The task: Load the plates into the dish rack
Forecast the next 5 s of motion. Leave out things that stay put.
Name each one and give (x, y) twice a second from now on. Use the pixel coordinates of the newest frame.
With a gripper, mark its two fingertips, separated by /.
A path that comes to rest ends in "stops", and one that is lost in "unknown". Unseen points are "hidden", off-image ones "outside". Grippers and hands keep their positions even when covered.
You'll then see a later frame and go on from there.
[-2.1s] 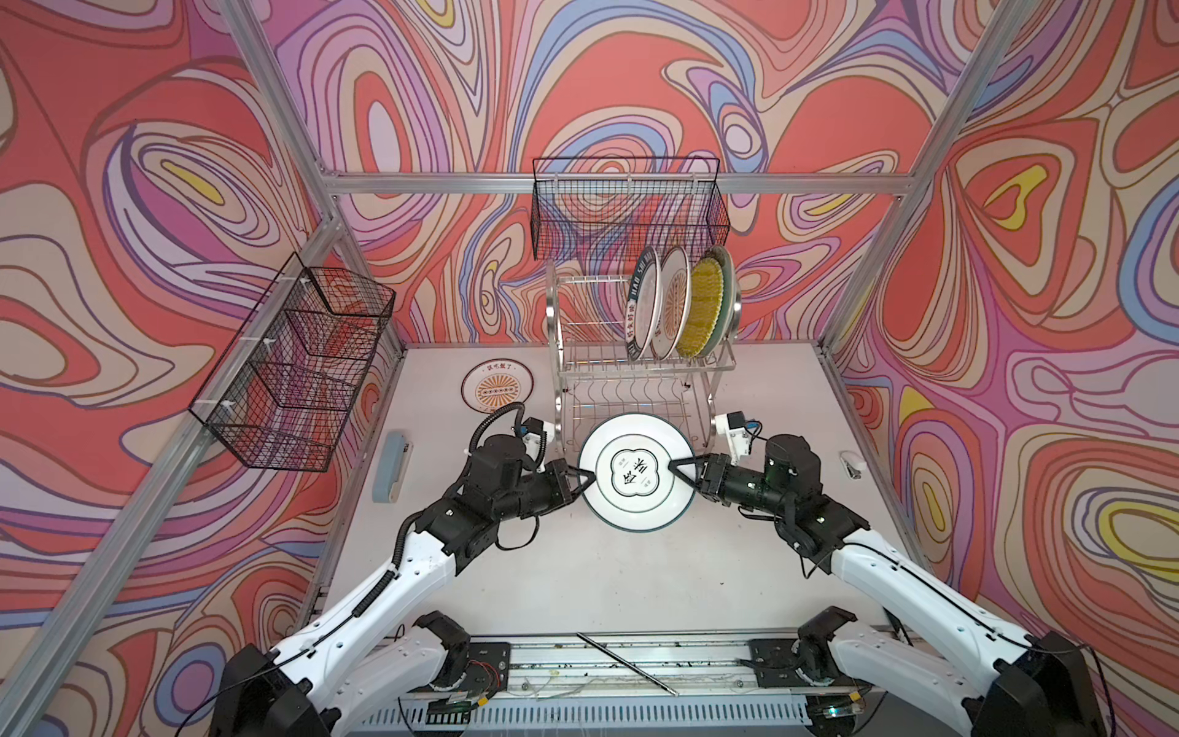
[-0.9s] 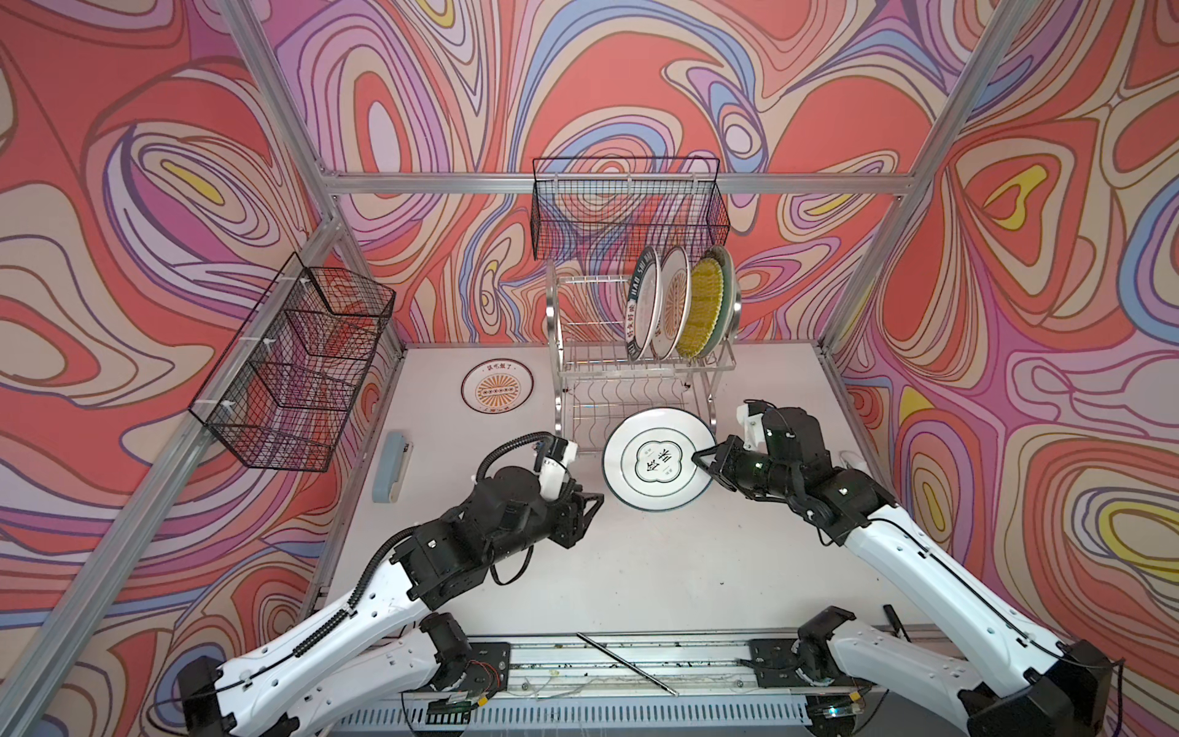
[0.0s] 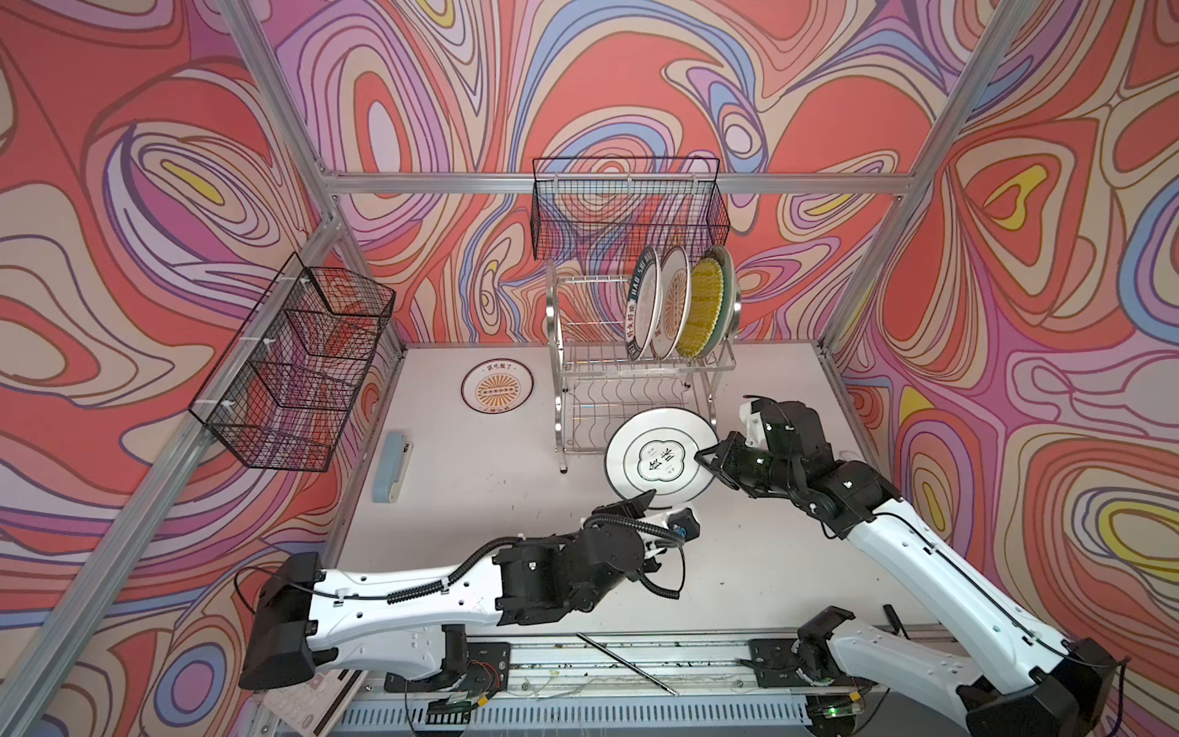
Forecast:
white plate with dark rim and black motif: (661, 457) (663, 452) (665, 450) (662, 454) (658, 460) (648, 464) (630, 465) (615, 441) (593, 390) (584, 323) (594, 286)
robot's left gripper: (655, 491)/(667, 513) (665, 497)/(674, 520) (663, 483)/(671, 499) (668, 492)/(669, 496) (668, 495)/(668, 498) (658, 496)/(659, 499) (637, 502)/(639, 505) (619, 470)/(622, 473) (591, 422)/(594, 425) (583, 342)/(587, 344) (608, 309)/(612, 309)
robot's right gripper: (697, 456)/(697, 456) (699, 450)/(699, 450) (700, 452)/(700, 452) (699, 455)/(699, 455) (694, 453)/(696, 455) (702, 429)/(712, 438) (745, 430)/(757, 441) (739, 463)/(754, 473) (728, 462)/(743, 472) (713, 458)/(727, 468) (709, 459)/(722, 468)

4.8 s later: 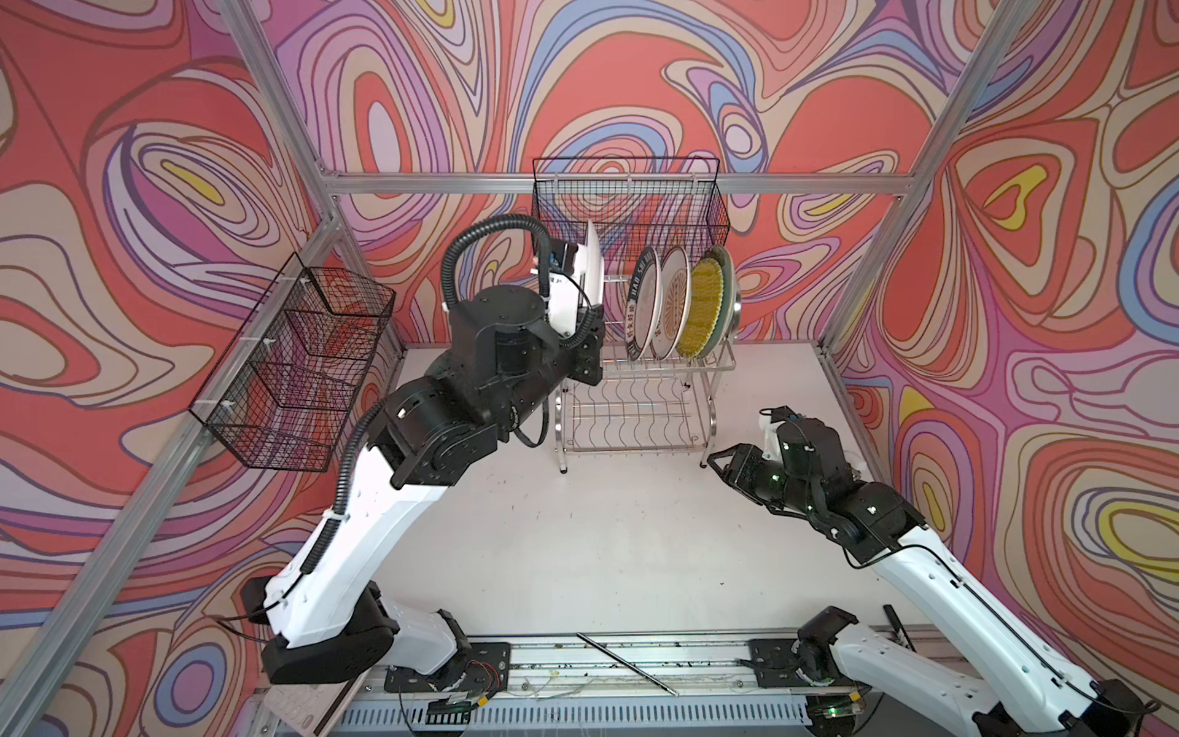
white plate with dark rim and black motif: (591, 287) (600, 284) (602, 292) (601, 298) (601, 302) (601, 302) (601, 300) (603, 299) (610, 301) stops
robot's left gripper: (600, 308)/(603, 309) (609, 295)/(612, 295) (616, 295)/(619, 296) (613, 299)/(616, 299) (616, 304)/(619, 304) (615, 301)/(618, 301) (616, 297)/(618, 297) (611, 297)/(616, 297) (601, 300)/(622, 299) (596, 303)/(626, 301) (598, 298)/(633, 298)

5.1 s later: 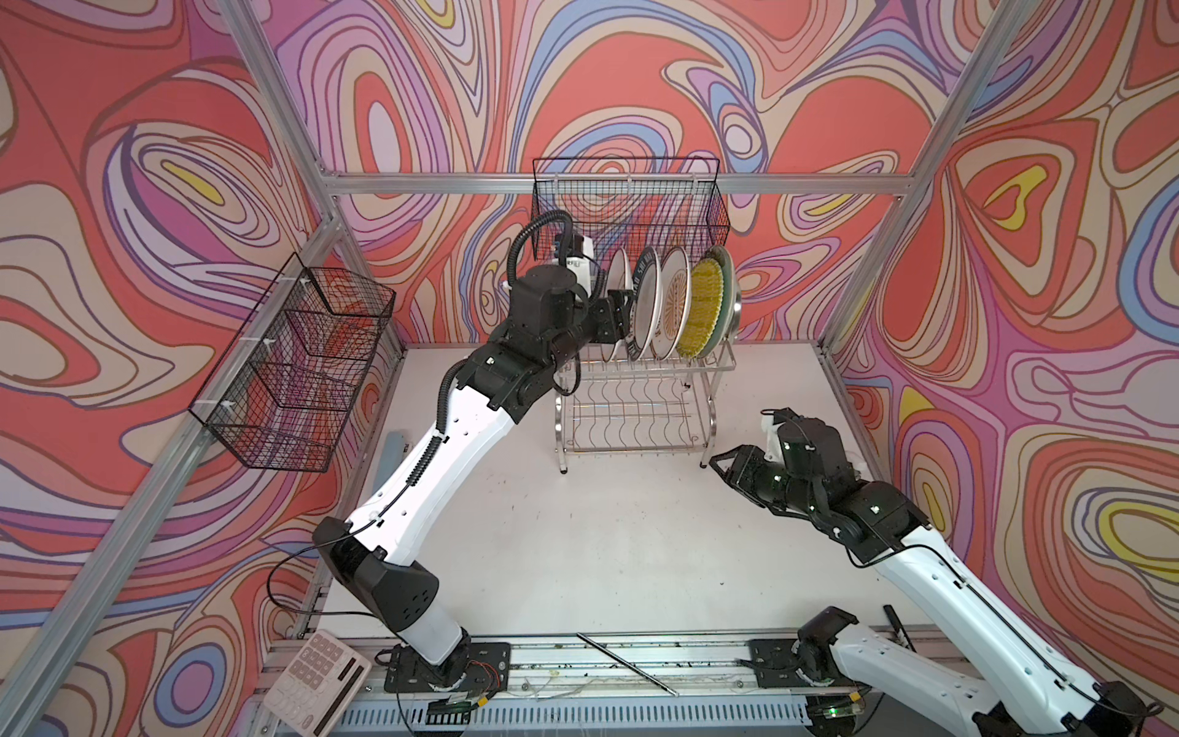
robot's left gripper: (597, 294)/(632, 294) (570, 294)/(607, 294) (486, 325)/(529, 325) (465, 386)/(502, 381) (480, 405)/(509, 393) (491, 414)/(514, 399) (494, 421)/(513, 405) (497, 415)/(513, 399) (498, 415)/(512, 402) (491, 399)/(507, 389) (494, 399)/(511, 393)

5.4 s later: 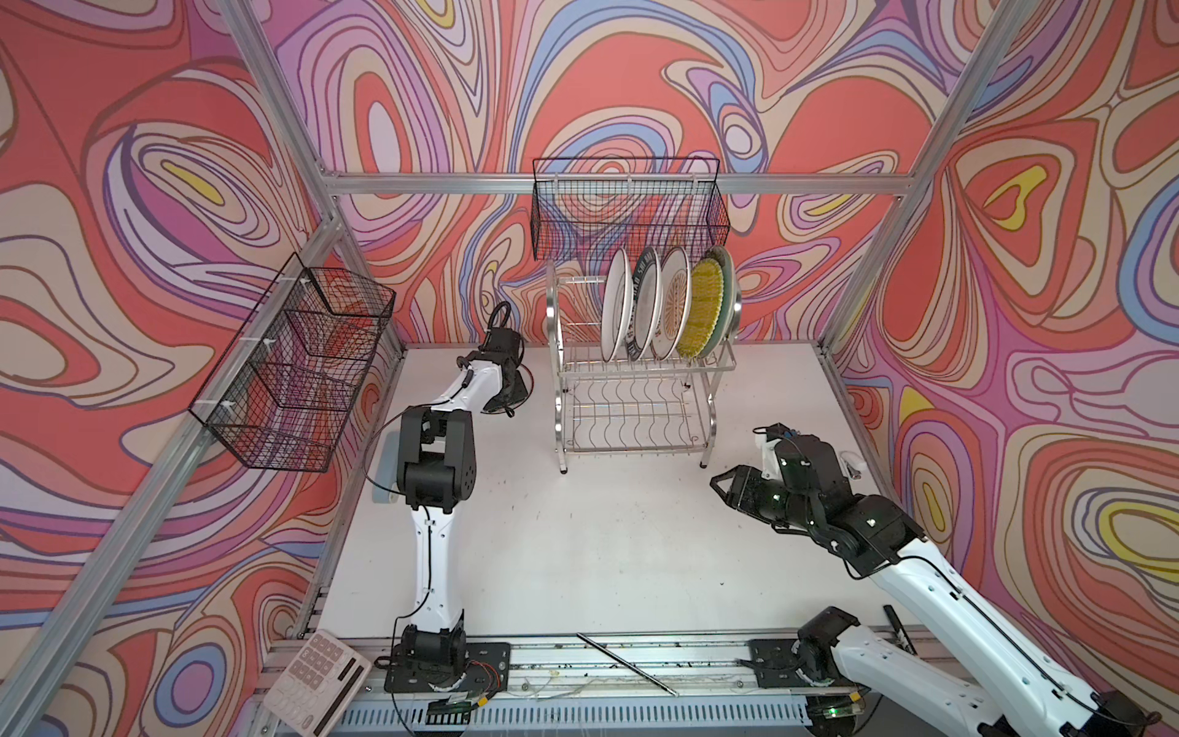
plate with orange sunburst pattern: (497, 385) (497, 387) (499, 394) (500, 409) (503, 424) (506, 437) (505, 452) (505, 464) stops
robot's left gripper: (496, 403)/(512, 397) (498, 407)/(513, 403) (497, 419)/(511, 415) (496, 432)/(510, 427) (503, 449)/(518, 445) (504, 464)/(520, 460) (502, 485)/(518, 481) (503, 504)/(519, 499) (500, 515)/(518, 509) (493, 477)/(512, 471) (493, 424)/(512, 418)
robot's right gripper: (712, 481)/(728, 489) (712, 482)/(728, 489) (712, 481)/(728, 489) (712, 480)/(728, 488) (713, 476)/(729, 483) (715, 474)/(731, 481) (716, 472)/(733, 479) (717, 472)/(733, 478) (714, 470)/(730, 476) (692, 500)/(703, 508) (641, 525)/(654, 530)

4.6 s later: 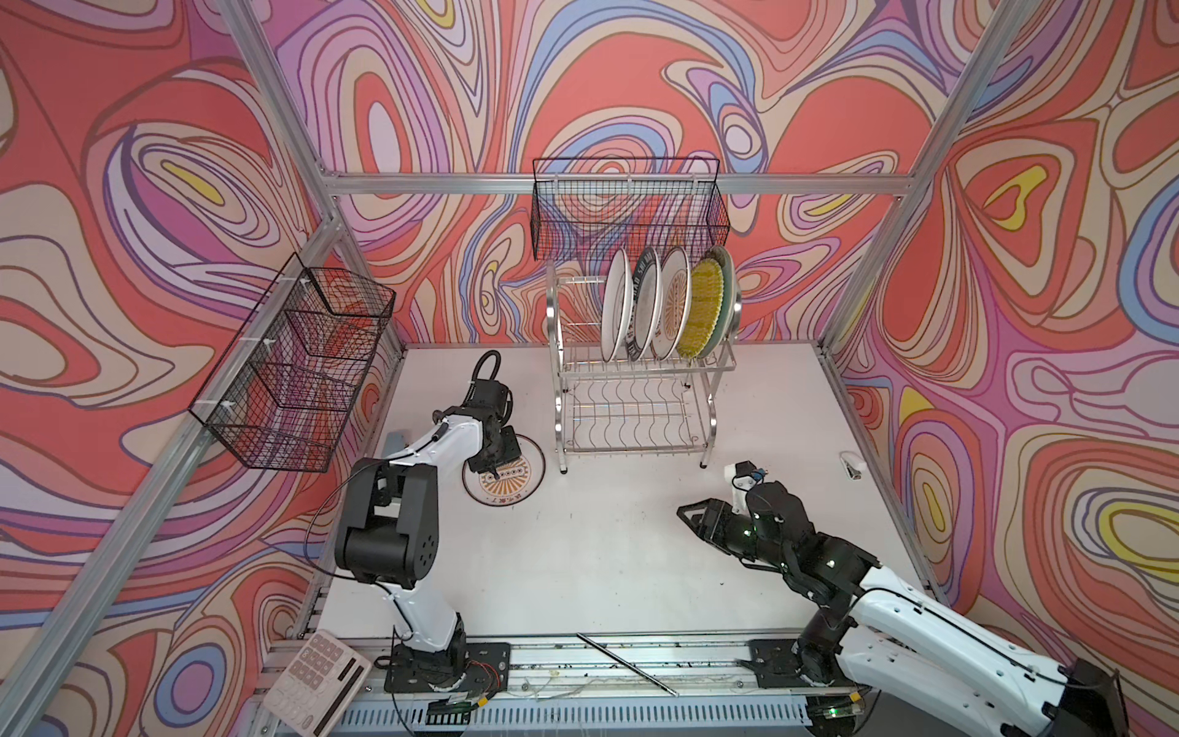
plate with orange sunburst pattern: (503, 470) (503, 470) (503, 470) (503, 471) (507, 486) (511, 498) (516, 510) (519, 520) stops
robot's left gripper: (492, 462)/(511, 456) (489, 420)/(507, 414) (482, 423)/(498, 417) (485, 433)/(500, 428) (490, 453)/(504, 448) (499, 481)/(515, 475) (486, 464)/(507, 456) (470, 482)/(494, 472) (473, 497)/(497, 485) (474, 501)/(497, 489) (472, 475)/(495, 463)
robot's right gripper: (679, 510)/(691, 517) (637, 521)/(650, 527) (638, 517)/(651, 523) (639, 521)/(652, 527) (637, 525)/(650, 533) (614, 533)/(627, 541) (579, 529)/(592, 536) (557, 526)/(570, 532) (545, 524)/(552, 528) (550, 529)/(551, 529) (560, 532)/(560, 532)

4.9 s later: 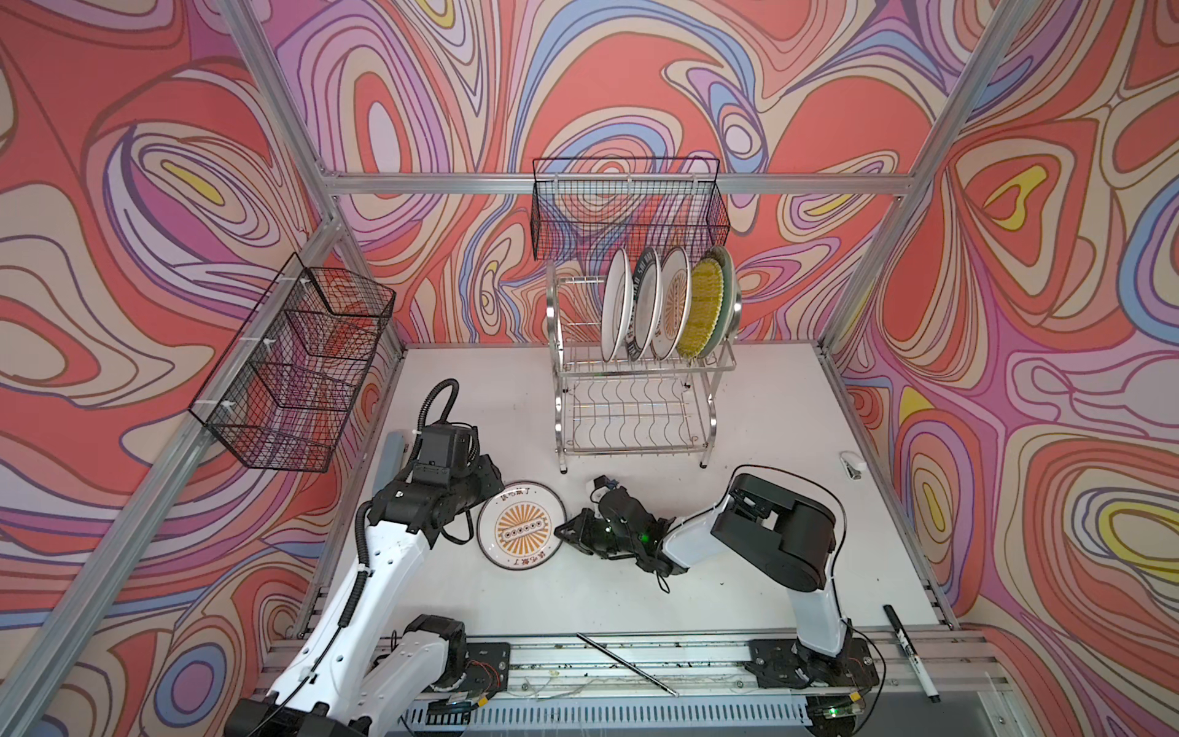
plate with orange sunburst pattern: (521, 525) (519, 496) (526, 467) (543, 433) (559, 430) (571, 426) (577, 420) (588, 418) (595, 420) (599, 416) (610, 404)
robot's left gripper: (475, 485)/(498, 472) (464, 454)/(489, 443) (487, 435)/(510, 433) (484, 412)/(510, 416) (495, 416)/(520, 413) (525, 423)/(534, 422) (535, 418)/(536, 418) (546, 416)/(548, 416) (551, 417)/(553, 416) (548, 412)/(554, 412) (514, 404)/(536, 406)
robot's right gripper: (555, 532)/(555, 532) (562, 502)/(562, 502) (568, 468)/(568, 468) (586, 435)/(586, 435) (618, 425)/(618, 425) (617, 428)/(617, 428) (621, 417)/(624, 417) (613, 414)/(621, 412) (616, 405)/(617, 405) (618, 402)/(619, 402) (637, 386)/(638, 386)

